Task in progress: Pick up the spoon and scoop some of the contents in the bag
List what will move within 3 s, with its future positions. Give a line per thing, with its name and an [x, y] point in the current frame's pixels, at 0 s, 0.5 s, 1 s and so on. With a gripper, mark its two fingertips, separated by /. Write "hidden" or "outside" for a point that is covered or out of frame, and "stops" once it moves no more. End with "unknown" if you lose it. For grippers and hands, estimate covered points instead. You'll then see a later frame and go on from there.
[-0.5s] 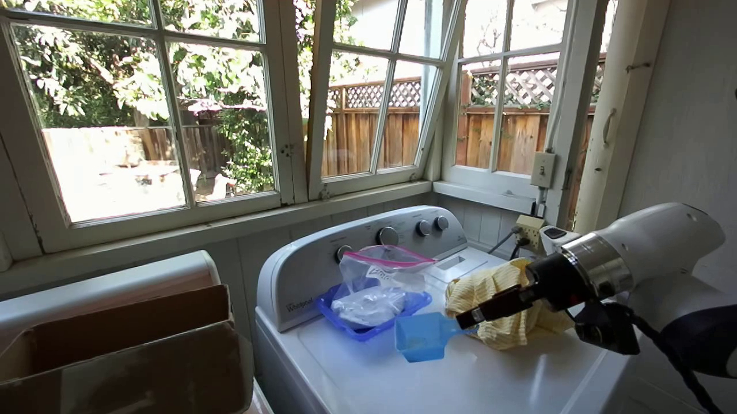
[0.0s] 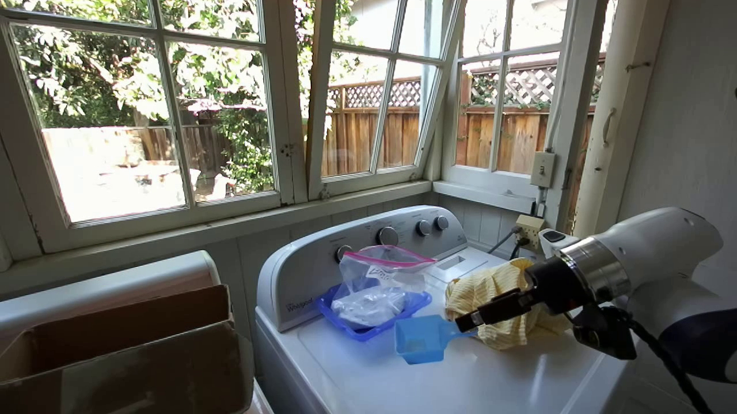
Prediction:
blue plastic scoop: [428, 339] [430, 355] [431, 370] [432, 384] [434, 392] [438, 398] [438, 398]
gripper: [458, 325]/[458, 325] [463, 345]/[463, 346] [461, 362]/[460, 363] [459, 371]/[459, 371] [458, 376]/[457, 377] [463, 372]/[458, 375] [439, 337]/[432, 344]

